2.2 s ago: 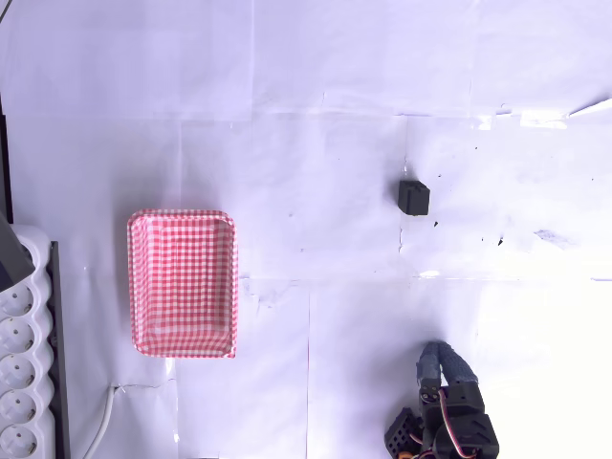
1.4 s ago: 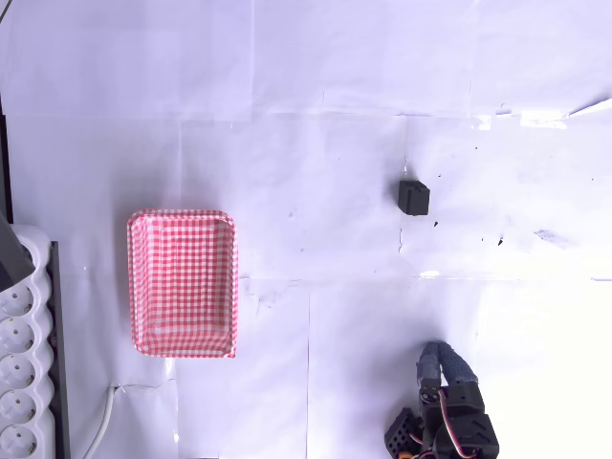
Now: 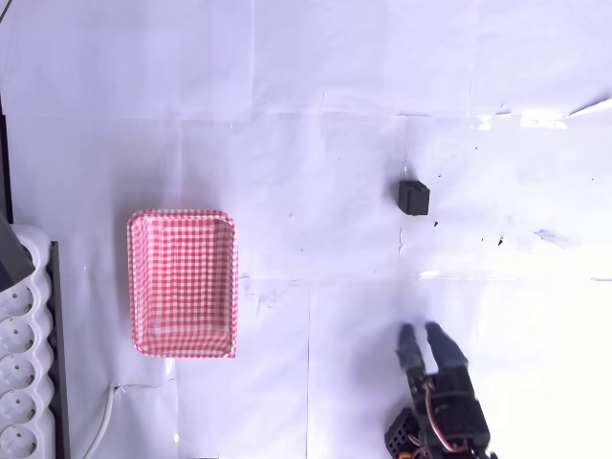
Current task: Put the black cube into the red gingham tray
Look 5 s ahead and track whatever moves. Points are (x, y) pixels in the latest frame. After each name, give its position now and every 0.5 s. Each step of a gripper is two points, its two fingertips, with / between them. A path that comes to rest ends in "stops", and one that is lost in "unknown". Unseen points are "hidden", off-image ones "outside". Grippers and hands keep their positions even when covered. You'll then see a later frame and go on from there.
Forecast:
black cube: (414, 198) (414, 198) (414, 198) (414, 198) (414, 198) (414, 198) (415, 198) (415, 198) (410, 195) (341, 244) (219, 313)
robot gripper: (406, 325)/(430, 323) (354, 304)/(420, 282) (347, 286)/(421, 259) (351, 255)/(426, 230) (355, 226)/(432, 204) (363, 204)/(436, 185) (374, 195)/(432, 183) (385, 186)/(428, 181) (384, 183)/(422, 180) (320, 240)/(356, 231) (206, 317)/(234, 298)

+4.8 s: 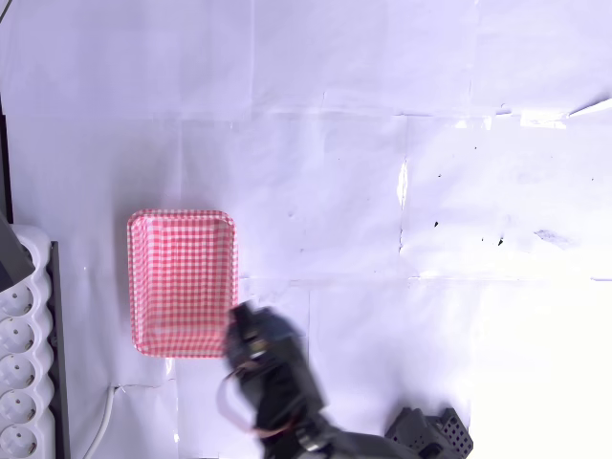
black cube: (246, 322) (179, 298) (183, 285) (189, 281) stops
robot gripper: (231, 325)/(262, 309) (167, 304)/(193, 281) (160, 306)/(198, 273) (214, 299)/(247, 280) (441, 298)/(454, 298) (438, 327)/(448, 327) (432, 345)/(443, 345) stops

